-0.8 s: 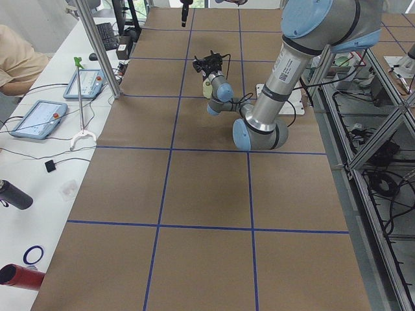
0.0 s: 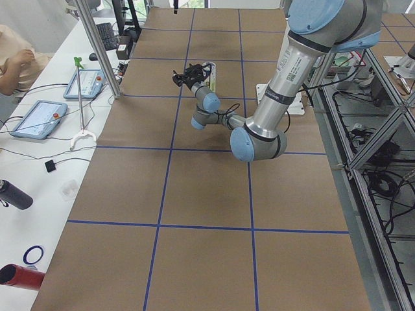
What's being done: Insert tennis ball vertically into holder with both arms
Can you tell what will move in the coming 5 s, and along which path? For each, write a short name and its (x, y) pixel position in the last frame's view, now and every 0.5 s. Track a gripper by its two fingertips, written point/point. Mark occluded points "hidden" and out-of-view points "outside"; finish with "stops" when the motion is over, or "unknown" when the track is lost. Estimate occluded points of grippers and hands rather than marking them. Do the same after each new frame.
robot's left gripper: (171, 77)/(185, 70) (157, 103)/(171, 95) (131, 129)/(146, 119) (116, 154)/(133, 141) (98, 187)/(119, 178) (90, 206)/(115, 198) (81, 222)/(107, 211) (90, 236)/(111, 217) (131, 249)/(142, 225) (155, 237)/(162, 213) (166, 232)/(172, 208)
robot's right gripper: (178, 13)/(177, 6) (187, 11)/(186, 5) (190, 12)/(190, 5) (191, 12)/(190, 6) (191, 11)/(190, 5) (191, 12)/(190, 6) (193, 12)/(192, 6) (194, 13)/(193, 7) (195, 13)/(194, 7) (196, 14)/(195, 8) (200, 15)/(200, 10)

